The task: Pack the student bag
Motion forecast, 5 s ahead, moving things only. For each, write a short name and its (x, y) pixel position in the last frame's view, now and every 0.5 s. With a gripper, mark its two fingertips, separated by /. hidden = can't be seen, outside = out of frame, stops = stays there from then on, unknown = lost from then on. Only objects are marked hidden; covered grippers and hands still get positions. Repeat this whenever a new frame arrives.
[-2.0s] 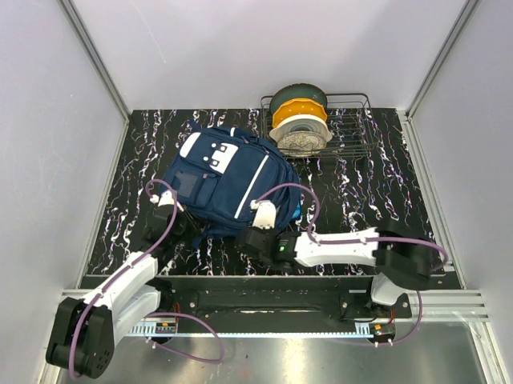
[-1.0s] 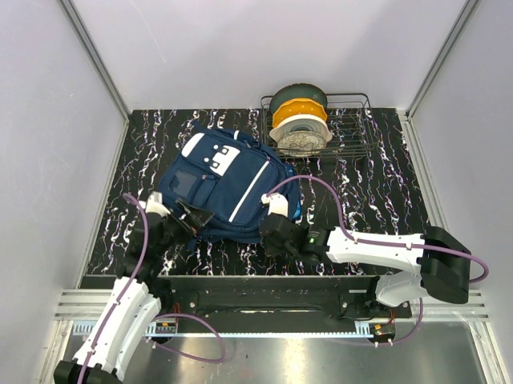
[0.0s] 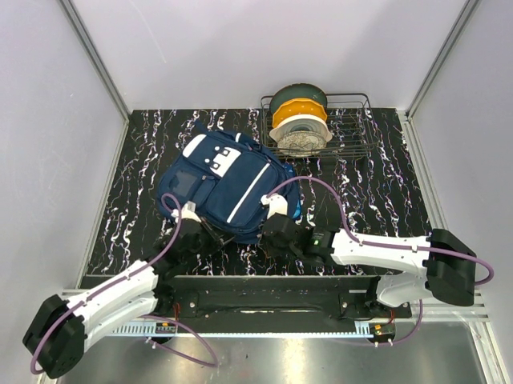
navy blue backpack: (228, 186) (214, 188) (208, 191) (208, 193) (207, 194) (207, 193) (207, 191) (209, 185) stops
left gripper: (235, 237)/(228, 242) (204, 231)/(199, 237) (189, 218)/(182, 230) (190, 207)/(175, 229) (202, 228)/(185, 247) (214, 237)/(202, 247) (201, 223)/(196, 231) (183, 197)/(174, 210) (182, 197)/(171, 215) (189, 209)/(178, 223) (196, 222)/(186, 232)
right gripper: (260, 234)/(261, 239) (264, 227)/(264, 232) (267, 222)/(267, 227) (270, 218)/(270, 224) (267, 217)/(267, 223) (265, 217)/(265, 222) (259, 218)/(260, 224) (235, 223)/(236, 230) (228, 221)/(230, 227) (231, 220)/(233, 227) (234, 220)/(236, 226)

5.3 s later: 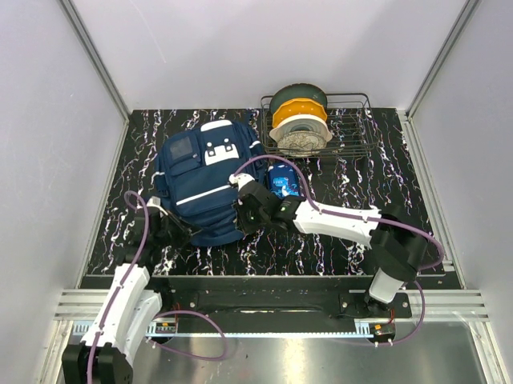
left gripper: (200, 230)/(191, 238) (179, 222)/(172, 229) (158, 214)/(153, 220) (159, 216)/(154, 222) (170, 192)/(156, 213) (175, 194)/(160, 215) (178, 197)/(163, 217) (180, 198)/(164, 218) (181, 198)/(165, 218) (183, 198)/(166, 218) (187, 200)/(168, 220)
right gripper: (236, 220)/(238, 226) (249, 202)/(251, 208) (262, 183)/(264, 191) (264, 178)/(265, 185) (270, 185)/(273, 193) (262, 187)/(266, 207) (263, 176)/(267, 197) (272, 160)/(272, 178) (274, 155)/(270, 174) stops

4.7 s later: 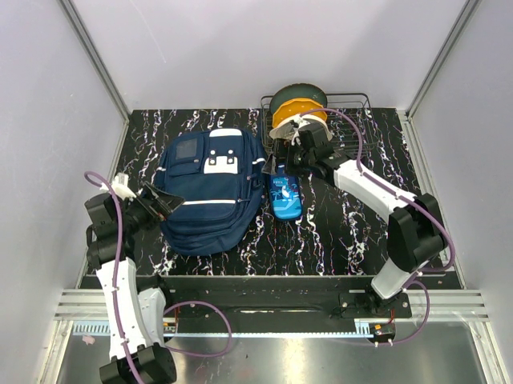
left gripper: (184, 198)/(167, 218) (188, 201)/(168, 220) (190, 202)/(169, 221) (192, 204)/(170, 222) stops
right gripper: (273, 152)/(265, 172) (270, 156)/(268, 175) (268, 161)/(270, 178) (265, 165)/(273, 181) (253, 174)/(263, 188) (252, 177)/(264, 186) (251, 176)/(263, 185) (251, 175)/(263, 184) (248, 181)/(258, 188) (243, 192)/(249, 197) (236, 205)/(240, 208)

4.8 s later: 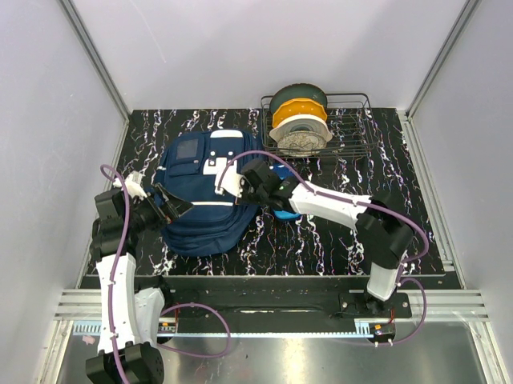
navy blue backpack: (209, 191) (211, 195) (212, 197) (212, 198) (212, 199) (212, 200) (212, 200) (215, 201) (219, 203) (222, 205) (225, 205)
blue dinosaur pencil case: (285, 193) (285, 193) (286, 193) (286, 193) (287, 193) (288, 195) (288, 195) (289, 196) (291, 197) (294, 200) (308, 220)
left gripper: (193, 206)/(171, 222) (194, 206)/(171, 223) (194, 206)/(172, 223) (195, 206)/(173, 223) (196, 206)/(174, 223) (196, 206)/(174, 223) (189, 206)/(170, 223) (187, 209)/(171, 225) (188, 213)/(174, 229) (189, 215)/(177, 232) (187, 205)/(175, 222)
right gripper: (237, 199)/(241, 202) (235, 212)/(239, 216) (235, 218)/(239, 221) (236, 219)/(240, 222) (233, 223)/(237, 226) (231, 225)/(235, 228) (232, 226)/(236, 229) (239, 223)/(243, 227) (247, 220)/(251, 225) (254, 218)/(259, 223) (251, 223)/(258, 227)

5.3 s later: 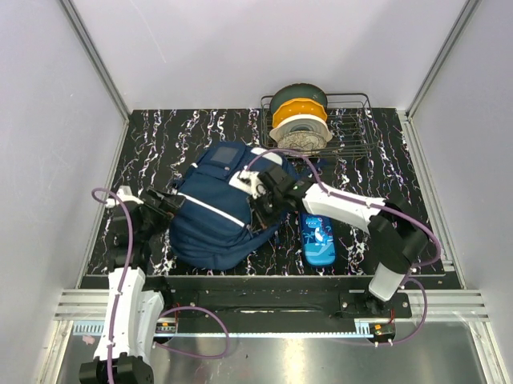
navy blue backpack: (228, 205) (224, 195) stops
left gripper: (185, 198)/(174, 216) (188, 192)/(173, 214) (191, 198)/(173, 221) (193, 202)/(174, 224) (208, 210)/(188, 228) (242, 225)/(224, 238) (248, 228)/(238, 243) (255, 230)/(252, 248) (258, 230)/(256, 248) (260, 230)/(259, 247) (261, 230)/(261, 246)
right gripper: (249, 226)/(258, 230) (241, 218)/(251, 221) (234, 225)/(244, 231) (247, 202)/(252, 218) (268, 171)/(265, 196) (267, 174)/(267, 193) (267, 180)/(268, 192) (267, 185)/(269, 191) stops

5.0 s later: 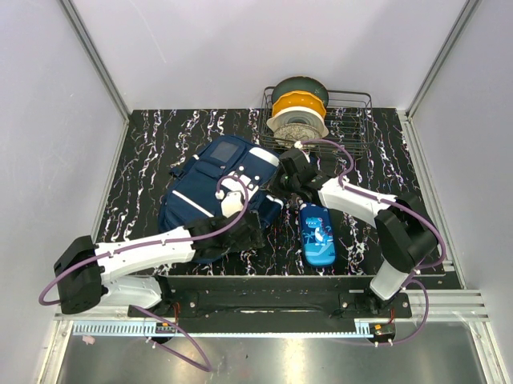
navy blue backpack: (221, 198) (221, 198) (221, 198) (221, 198) (221, 198) (221, 198) (221, 198) (222, 197) (223, 197) (216, 202) (208, 206)
left gripper: (261, 230)/(261, 246) (260, 228)/(260, 243) (259, 226)/(258, 240) (260, 225)/(258, 239) (263, 226)/(260, 239) (263, 227)/(259, 237) (263, 227)/(259, 236) (260, 229)/(256, 236) (239, 234)/(236, 240) (222, 237)/(219, 243) (228, 236)/(225, 242)
right gripper: (268, 186)/(270, 191) (268, 186)/(270, 191) (268, 186)/(270, 191) (268, 186)/(270, 191) (268, 186)/(270, 191) (268, 186)/(270, 191) (268, 186)/(270, 191) (268, 186)/(271, 191) (269, 183)/(271, 188) (257, 169)/(260, 174) (244, 164)/(248, 168)

